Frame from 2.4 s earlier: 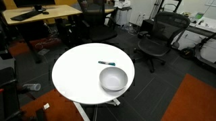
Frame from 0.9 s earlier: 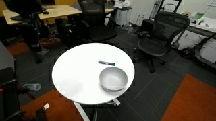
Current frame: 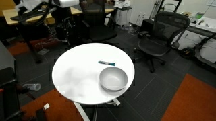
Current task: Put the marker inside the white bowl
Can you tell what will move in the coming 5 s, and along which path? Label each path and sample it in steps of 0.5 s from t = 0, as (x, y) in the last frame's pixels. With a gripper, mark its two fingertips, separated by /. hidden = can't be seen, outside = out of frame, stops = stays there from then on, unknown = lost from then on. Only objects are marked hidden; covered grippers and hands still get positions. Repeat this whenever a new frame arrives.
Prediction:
gripper: (67, 44)/(71, 34) (76, 45)/(80, 36) (86, 48)/(89, 40) (95, 53)/(98, 45) (101, 58)/(104, 50) (105, 60)/(106, 52) (106, 62)/(108, 55) (107, 65)/(109, 58) (109, 67)/(110, 62) (110, 65)/(110, 64) (111, 63)/(111, 61)

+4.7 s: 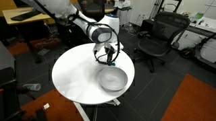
teal marker: (107, 63) (107, 58) (103, 55) (100, 57) (103, 62) (106, 67) (109, 71) (112, 73) (114, 76) (113, 80) (113, 82)
gripper: (110, 65)/(110, 64) (111, 59)/(111, 58) (106, 57)/(107, 55) (103, 60)/(104, 58) (105, 66)/(106, 64) (110, 70)/(110, 68) (112, 75)/(113, 72) (116, 75)/(117, 73) (119, 78)/(121, 73) (120, 78)/(123, 66) (116, 70)/(120, 59)

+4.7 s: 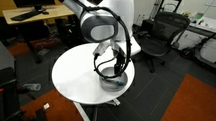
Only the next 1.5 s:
gripper: (120, 76)/(123, 64) (113, 68)/(116, 57) (98, 64)/(102, 52) (87, 62)/(92, 51)

